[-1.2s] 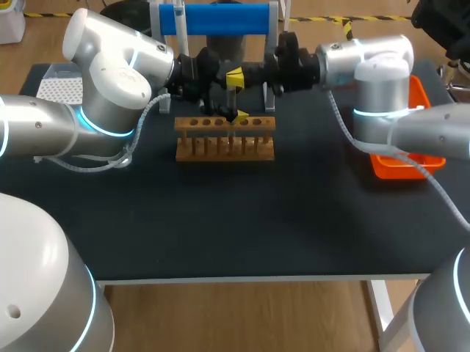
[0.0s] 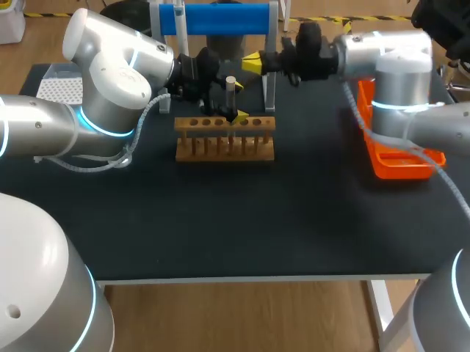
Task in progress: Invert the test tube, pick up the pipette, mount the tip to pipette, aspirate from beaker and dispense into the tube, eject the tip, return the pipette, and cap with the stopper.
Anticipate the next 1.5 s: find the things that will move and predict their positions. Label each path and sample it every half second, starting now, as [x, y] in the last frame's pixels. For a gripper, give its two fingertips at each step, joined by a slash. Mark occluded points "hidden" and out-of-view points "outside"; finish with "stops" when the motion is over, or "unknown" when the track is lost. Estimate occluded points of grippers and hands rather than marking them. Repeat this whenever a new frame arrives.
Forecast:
robot's right gripper: [240, 64]/[240, 64] [272, 77]/[269, 60] [295, 104]/[293, 74] [296, 106]/[294, 76]

